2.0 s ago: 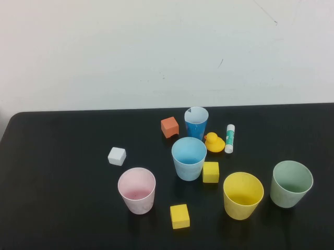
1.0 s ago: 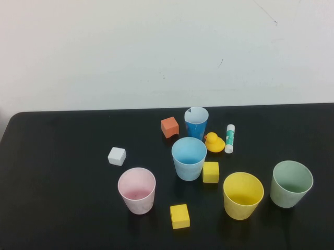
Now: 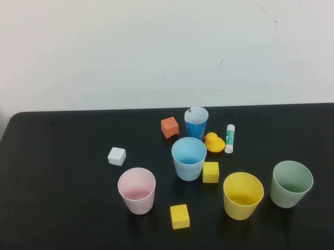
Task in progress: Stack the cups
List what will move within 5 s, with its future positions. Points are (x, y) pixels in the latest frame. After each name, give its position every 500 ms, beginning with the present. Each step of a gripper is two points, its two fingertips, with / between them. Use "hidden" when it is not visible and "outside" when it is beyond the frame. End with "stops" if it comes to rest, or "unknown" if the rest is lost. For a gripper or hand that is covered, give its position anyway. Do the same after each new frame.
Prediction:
pink cup: (137, 191) (137, 191) (137, 191) (137, 191) (137, 191) (150, 178) (174, 154) (185, 142) (188, 154) stops
robot's left gripper: outside outside (27, 175)/(27, 175) (110, 167)/(111, 167) (124, 169)/(142, 177) (142, 185)/(143, 186) (171, 127)/(171, 128) (175, 131)/(176, 131) (169, 102)/(174, 104) outside (36, 45)/(36, 45)
robot's right gripper: outside outside outside outside outside outside outside outside outside outside (332, 179)/outside

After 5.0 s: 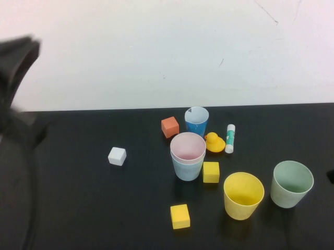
green cup: (291, 184) (291, 184) (287, 172) (250, 160) (250, 181) (247, 192) (222, 152) (194, 120) (188, 144) stops
yellow cup: (243, 196) (243, 196) (243, 196) (243, 196) (243, 196) (245, 198) (219, 159) (192, 126) (188, 149) stops
robot's left gripper: (36, 45)/(36, 45) (33, 153)/(33, 153) (40, 166)/(40, 166) (39, 163)/(40, 163) (39, 162)/(39, 162) (39, 162)/(39, 162) (39, 162)/(39, 162) (39, 162)/(39, 162) (39, 161)/(39, 162) (8, 164)/(8, 164) outside
robot's right gripper: (332, 179)/outside (304, 179)/(320, 170) (294, 170)/(295, 169) (255, 147)/(255, 146) (251, 169)/(252, 168) (245, 196)/(249, 189) (214, 132)/(215, 131) (200, 123)/(201, 122) (194, 127)/(199, 119) (250, 56)/(250, 56) outside

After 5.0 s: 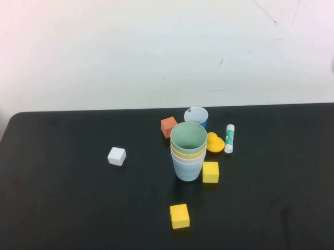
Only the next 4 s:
robot's left gripper: outside (7, 220)/(7, 220) outside outside outside stops

